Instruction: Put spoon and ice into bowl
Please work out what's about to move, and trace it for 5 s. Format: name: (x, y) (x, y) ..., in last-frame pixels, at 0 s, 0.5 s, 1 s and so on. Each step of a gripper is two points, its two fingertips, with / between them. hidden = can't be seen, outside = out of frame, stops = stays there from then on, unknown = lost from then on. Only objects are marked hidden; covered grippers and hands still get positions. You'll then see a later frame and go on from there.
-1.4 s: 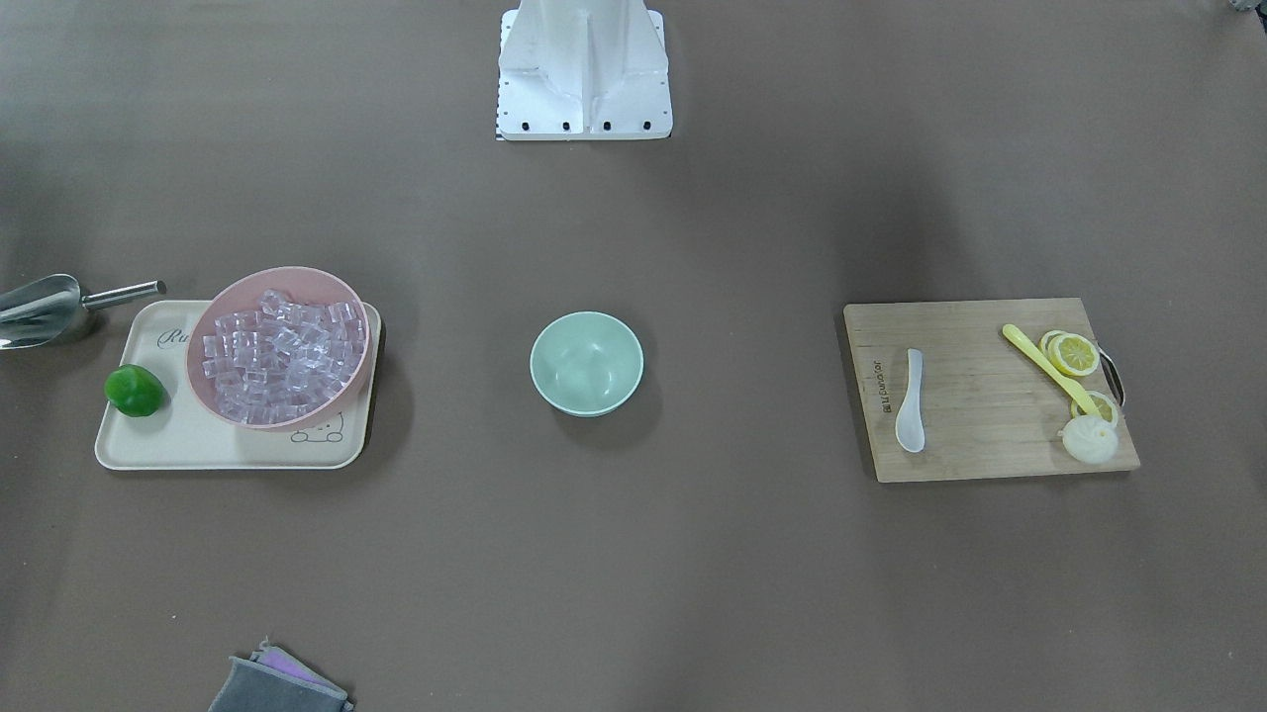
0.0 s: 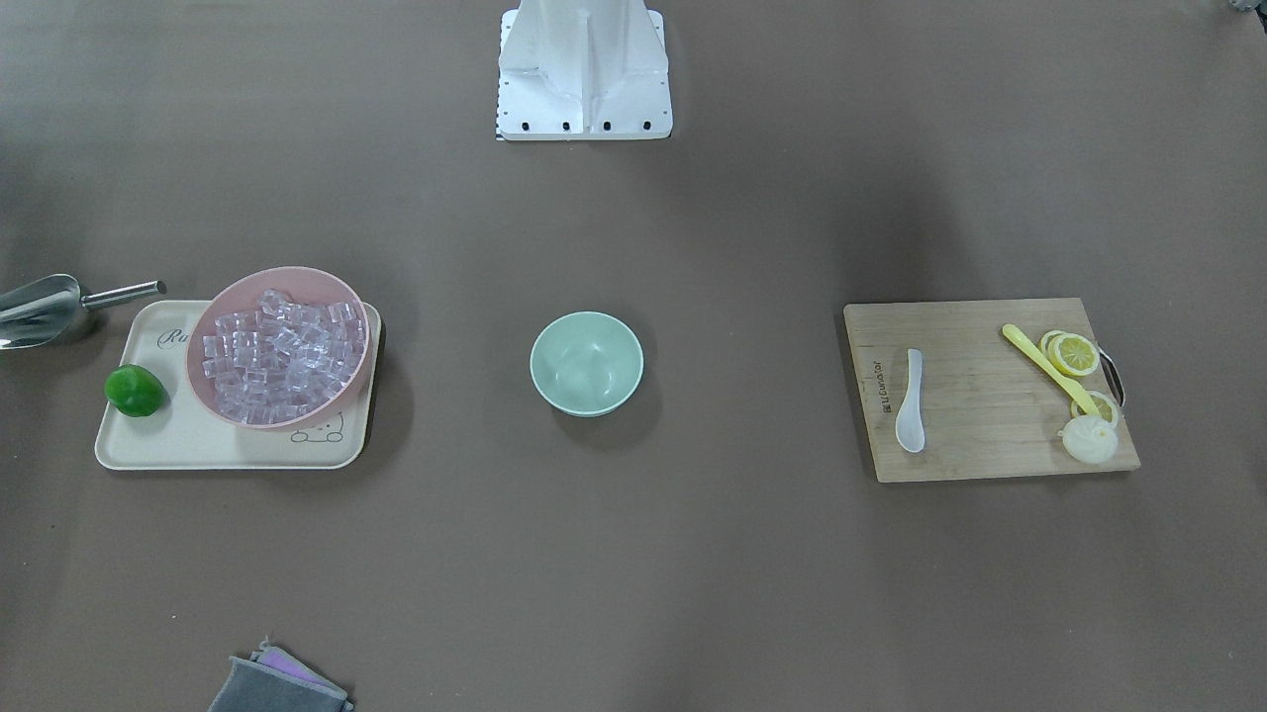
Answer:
robot's left gripper: outside outside outside outside outside outside outside (1254, 377)/(1167, 357) (1088, 402)/(1011, 379) (958, 396)/(890, 379) (933, 390)/(882, 377)
robot's right gripper: outside outside outside outside outside outside outside outside outside outside (3, 401)/outside

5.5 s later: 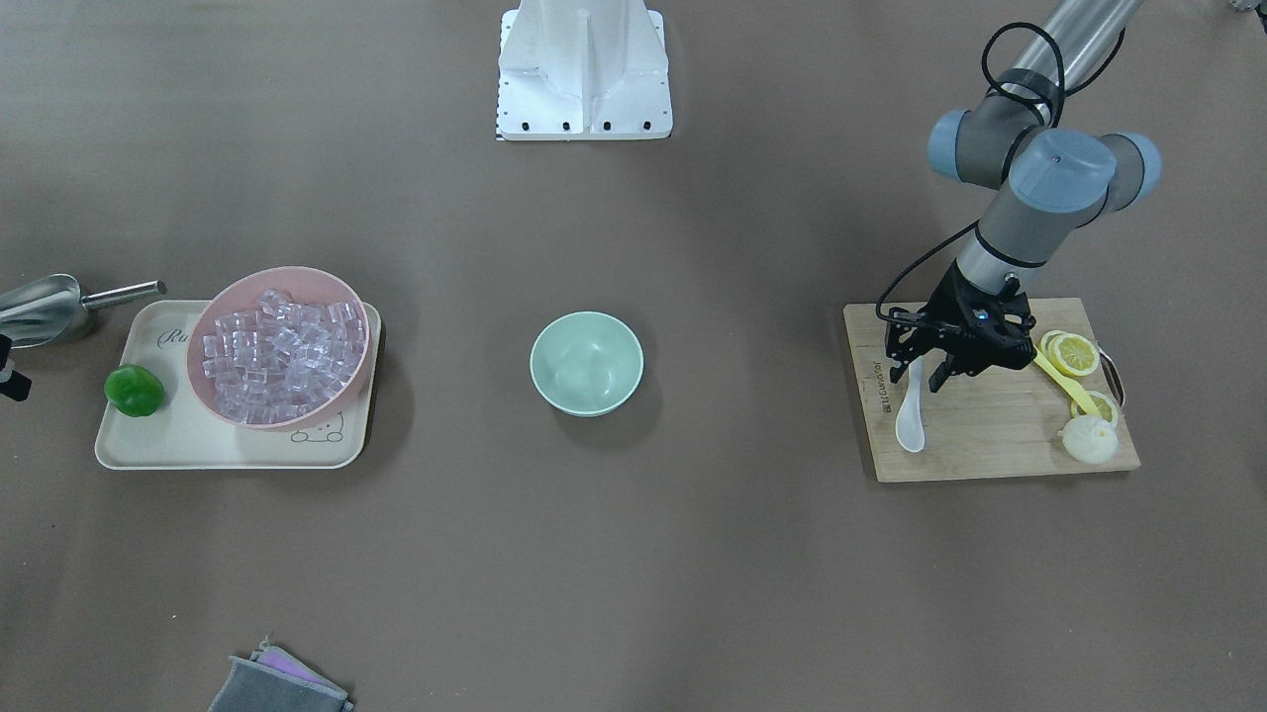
white ceramic spoon: (911, 405) (907, 397) (902, 390) (893, 400) (887, 406) (888, 407) (888, 408) (888, 410) (886, 411) (845, 401) (753, 376)
clear ice cube: (309, 350) (309, 350) (309, 350) (309, 350) (309, 350) (309, 350) (309, 350) (310, 351) (314, 353) (325, 354) (345, 353)
robot's left gripper: (927, 391)/(890, 382) (911, 388)/(899, 385) (908, 363)/(896, 359) (890, 370)/(877, 367) (887, 374)/(874, 371) (887, 374)/(874, 371) (888, 375)/(875, 372) (889, 379)/(876, 376) (887, 380)/(873, 377) (880, 380)/(867, 377) (800, 363)/(786, 359)
robot's right gripper: (20, 389)/outside (26, 387)/outside (61, 375)/outside (237, 333)/(152, 362) (322, 317)/(248, 352) (337, 325)/(267, 359) (345, 332)/(280, 363) (347, 344)/(288, 372) (330, 357)/(310, 366) (320, 350)/(301, 360) (339, 353)/(319, 362)

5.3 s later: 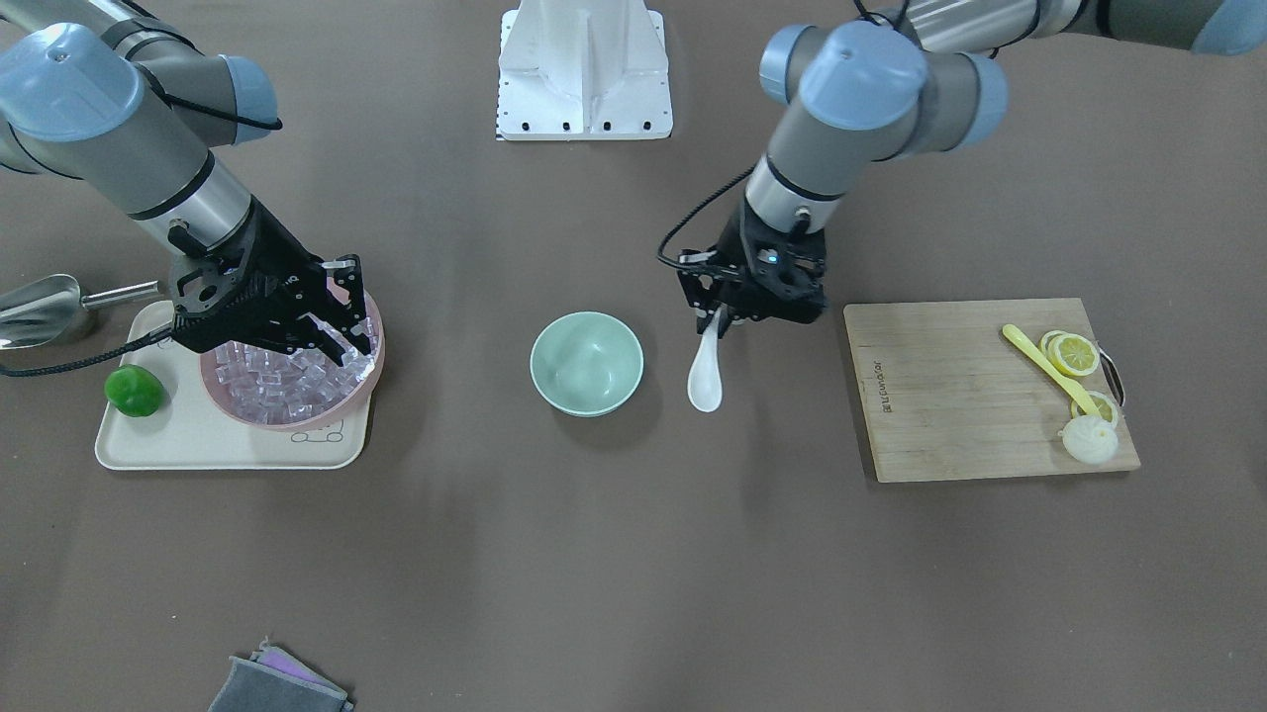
white ceramic spoon: (707, 364) (660, 359) (613, 354) (590, 352) stops
clear ice cube: (354, 352) (405, 348) (456, 344) (521, 340) (571, 345) (579, 360) (587, 376) (592, 386) stops
robot's left gripper: (715, 336)/(701, 333) (617, 315)/(604, 313) (620, 324)/(577, 317) (821, 409)/(741, 389) (912, 429)/(828, 408) (923, 431)/(839, 409) (977, 434)/(894, 413) (1136, 433)/(1046, 419) outside/(1235, 361) outside outside
robot's right gripper: (364, 356)/(344, 365) (412, 359)/(391, 367) (443, 352)/(423, 361) (540, 332)/(521, 340) (581, 349)/(563, 355) (618, 327)/(562, 344) (488, 299)/(402, 314) (168, 295)/(60, 307) outside outside outside

